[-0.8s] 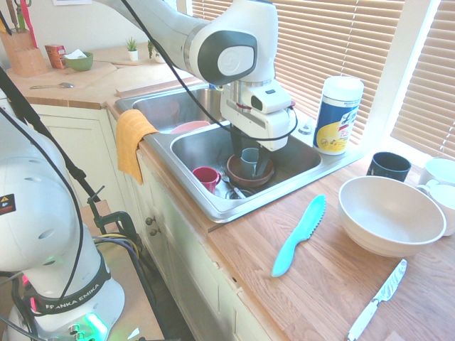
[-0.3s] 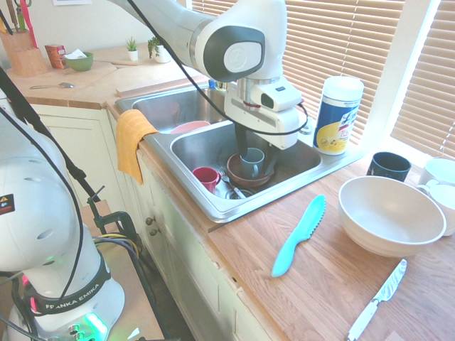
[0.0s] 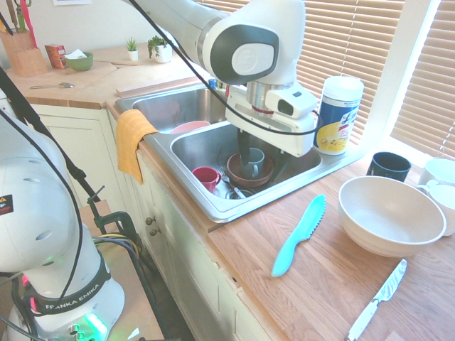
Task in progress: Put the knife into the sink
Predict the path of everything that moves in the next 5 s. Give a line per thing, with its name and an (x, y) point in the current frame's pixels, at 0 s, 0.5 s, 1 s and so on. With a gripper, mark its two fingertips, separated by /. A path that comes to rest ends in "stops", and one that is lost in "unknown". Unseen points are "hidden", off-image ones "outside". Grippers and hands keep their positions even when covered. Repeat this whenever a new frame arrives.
turquoise plastic knife: (299, 234) (299, 234) (299, 234) (299, 234) (299, 234) (293, 237) (294, 225) (293, 199) (284, 160) (273, 132) (258, 155)
gripper: (277, 181)/(250, 165) (297, 216)/(266, 200) (303, 240)/(272, 222) (306, 244)/(274, 225) (303, 244)/(276, 228) (293, 241)/(282, 234) (290, 238)/(285, 235) (298, 184)/(293, 181) (280, 129)/(276, 127) (263, 136)/(260, 135) (242, 160)/(240, 158)

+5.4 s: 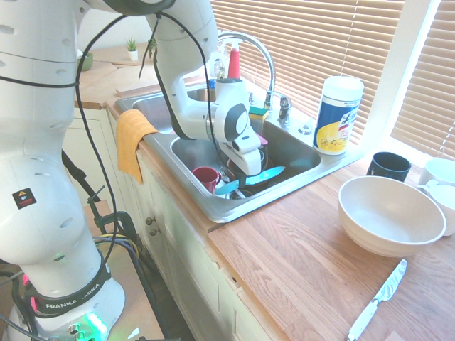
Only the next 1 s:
turquoise plastic knife: (250, 180) (253, 185) (255, 188)
gripper: (242, 181)/(241, 179) (245, 191)/(243, 189) (247, 191)/(244, 188)

